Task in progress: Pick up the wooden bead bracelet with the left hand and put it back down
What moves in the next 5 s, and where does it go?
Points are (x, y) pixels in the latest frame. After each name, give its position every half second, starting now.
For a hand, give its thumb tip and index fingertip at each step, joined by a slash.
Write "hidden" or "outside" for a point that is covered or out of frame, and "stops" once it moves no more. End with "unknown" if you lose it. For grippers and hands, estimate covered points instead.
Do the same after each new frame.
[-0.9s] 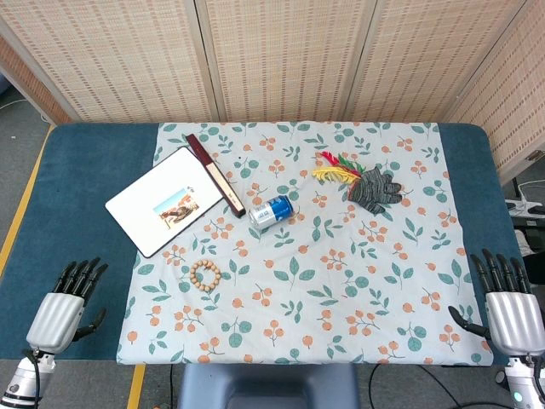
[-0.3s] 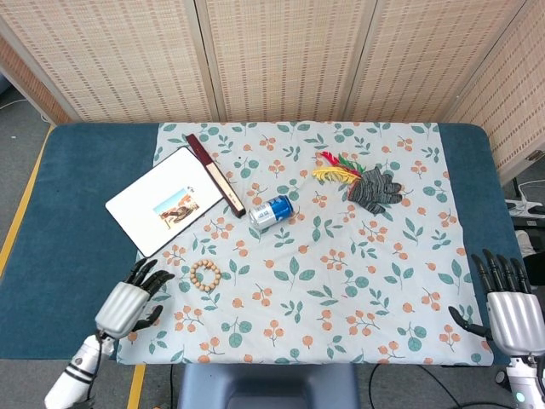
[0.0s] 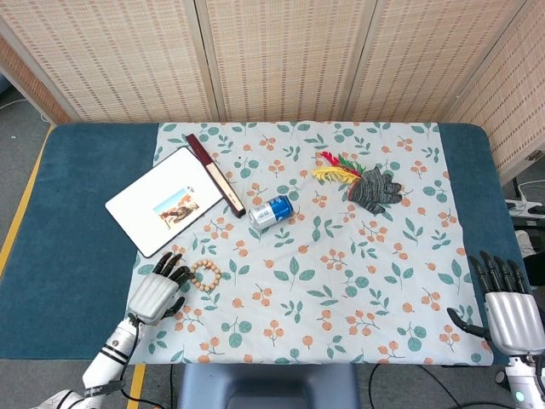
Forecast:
wooden bead bracelet: (205, 275) (205, 275) (193, 276) (153, 239) (108, 212) (122, 186) (114, 202) (117, 216) (129, 223) (135, 223) (137, 222)
left robot hand: (183, 298)/(193, 276) (192, 300)/(203, 282) (193, 290)/(200, 274) (163, 235)/(162, 225) (104, 218)/(103, 204) (112, 177)/(112, 184) (93, 188)/(109, 190) (86, 203)/(114, 199) (97, 214)/(127, 208) (111, 212)/(134, 209) (119, 210)/(138, 206)
right robot hand: (448, 308)/(470, 256) (446, 311)/(467, 259) (445, 312)/(466, 259) stops

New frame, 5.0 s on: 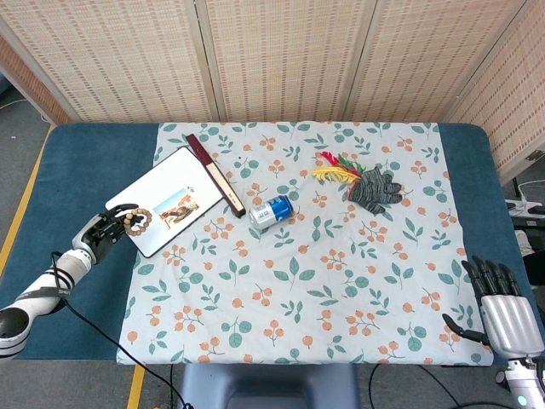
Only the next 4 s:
wooden bead bracelet: (137, 222) (139, 225) (142, 227) (142, 223) (138, 230) (138, 234) (140, 232) (137, 233) (169, 270)
left robot hand: (119, 210)/(138, 206) (123, 212)/(137, 214) (124, 214)/(140, 218) (122, 215)/(143, 211) (120, 216)/(141, 210) (120, 216)/(141, 211) (125, 216)/(146, 212) (121, 218)/(141, 212) (155, 268)/(169, 245)

